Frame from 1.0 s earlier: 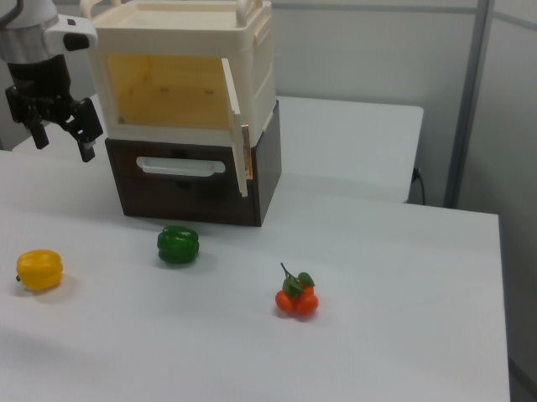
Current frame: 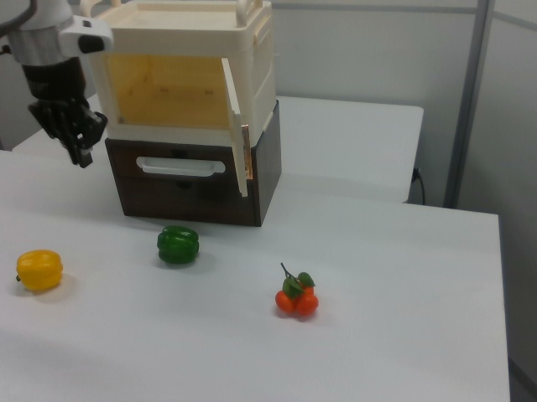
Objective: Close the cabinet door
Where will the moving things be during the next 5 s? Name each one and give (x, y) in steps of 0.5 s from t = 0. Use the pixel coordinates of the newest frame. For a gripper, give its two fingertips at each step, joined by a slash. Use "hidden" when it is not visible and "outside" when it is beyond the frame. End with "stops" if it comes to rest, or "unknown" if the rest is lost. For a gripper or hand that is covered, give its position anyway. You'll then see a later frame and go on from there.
cream cabinet door: (236, 125) (236, 125) (233, 125) (225, 126) (217, 126) (193, 123) (179, 113) (172, 99) (169, 95) stops
gripper: (89, 166)/(81, 163) (168, 198)/(168, 198) (278, 170)/(277, 170) (306, 165)/(306, 164) (270, 163)/(270, 163) (219, 149)/(218, 149) (184, 134)/(184, 133) (178, 112)/(177, 112) (176, 104)/(175, 104) (173, 106)/(172, 106) (172, 101)/(172, 101)

